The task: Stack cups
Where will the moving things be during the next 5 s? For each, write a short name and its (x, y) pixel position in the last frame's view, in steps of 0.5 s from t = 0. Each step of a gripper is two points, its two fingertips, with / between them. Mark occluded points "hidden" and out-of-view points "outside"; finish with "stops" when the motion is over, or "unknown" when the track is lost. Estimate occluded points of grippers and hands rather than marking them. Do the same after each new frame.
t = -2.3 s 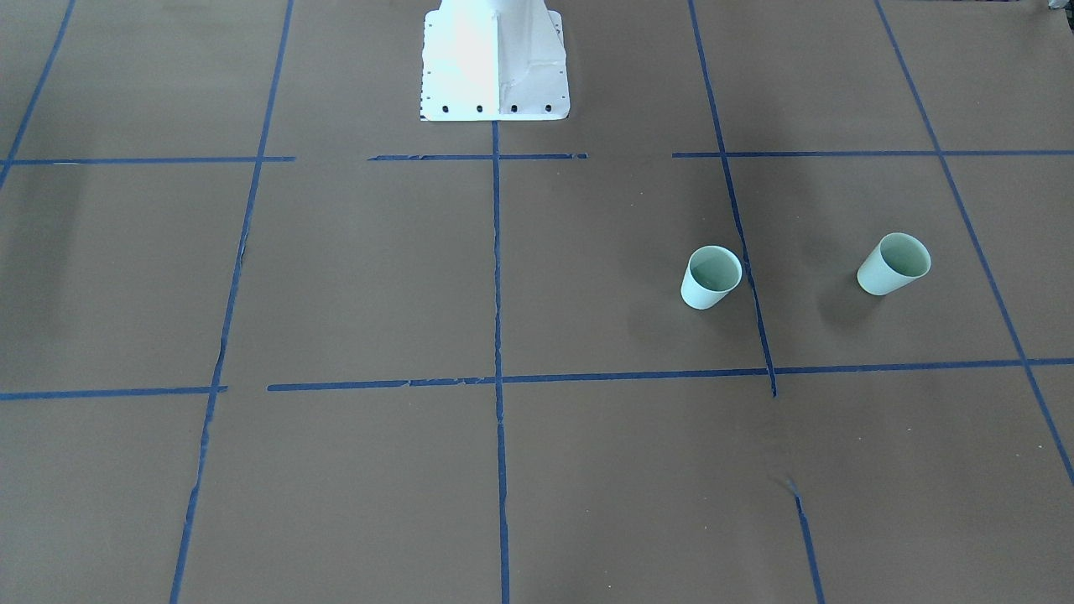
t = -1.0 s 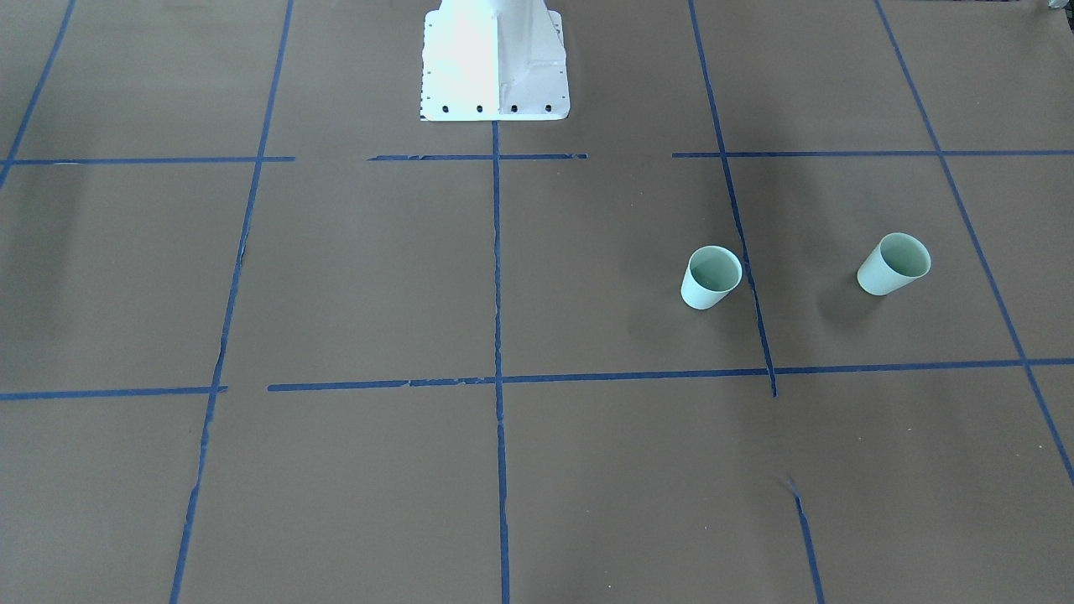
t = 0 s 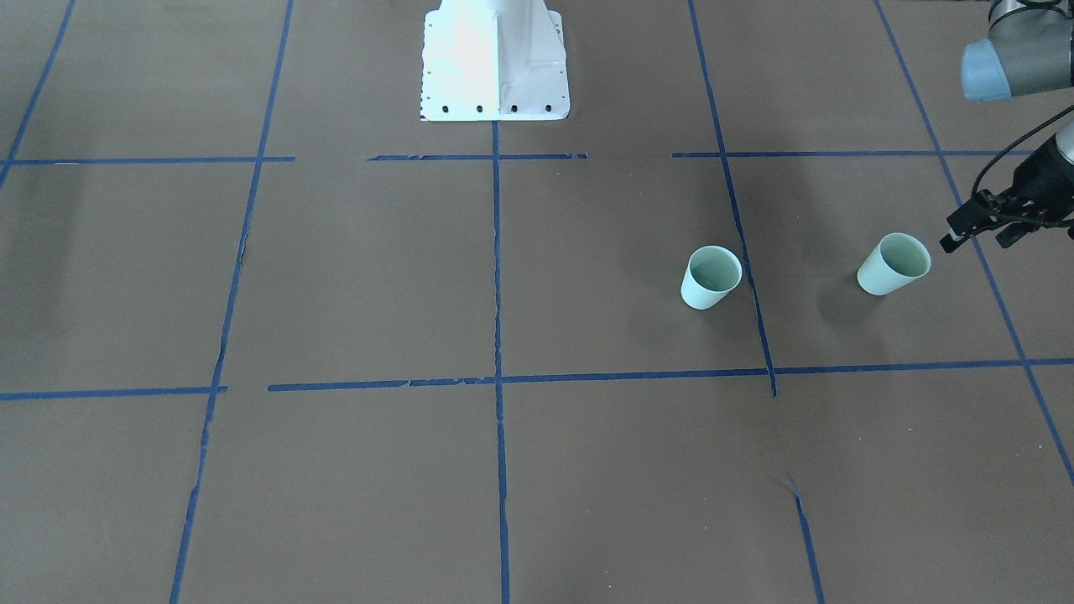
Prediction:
mint green cup: (893, 265) (893, 265) (893, 265) (893, 265) (862, 256) (830, 246) (787, 247) (740, 252) (732, 253) (732, 253) (722, 263)
robot's left gripper: (998, 244)/(946, 247) (962, 246)/(912, 254) (945, 245)/(897, 253) (931, 250)/(896, 257) (899, 248)/(897, 248) (866, 233)/(865, 233) (766, 241)/(764, 241) (751, 244)/(749, 244) (742, 238)/(740, 239) (748, 241)/(746, 242) (756, 238)/(741, 246)

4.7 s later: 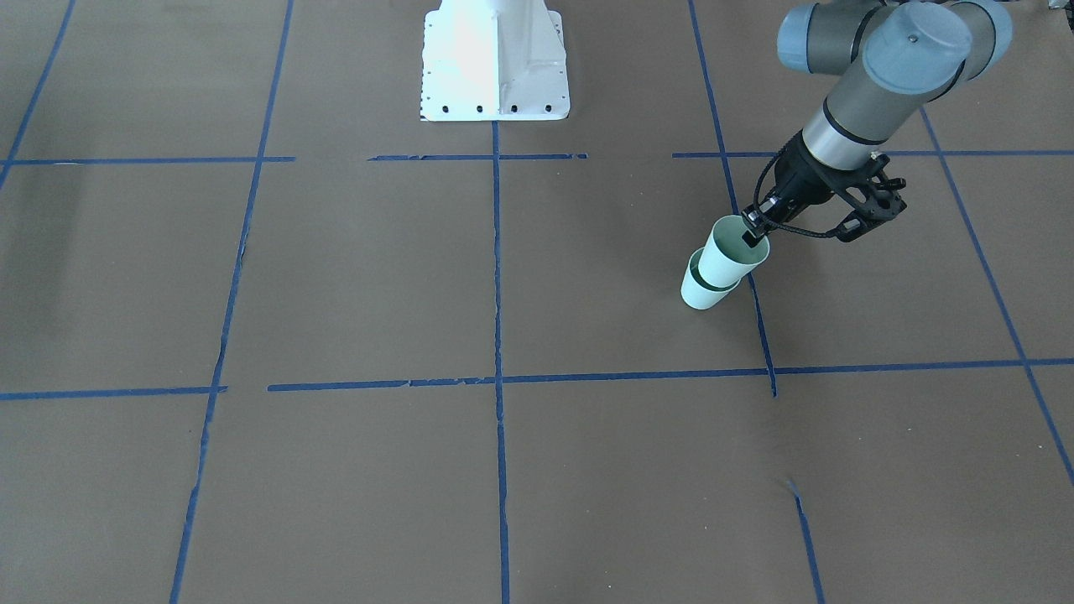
mint green cup: (732, 253) (716, 269) stops
robot's left gripper: (749, 242)/(748, 242) (764, 233)/(735, 248) (851, 231)/(798, 241) (1028, 238)/(962, 234) outside outside outside outside stops

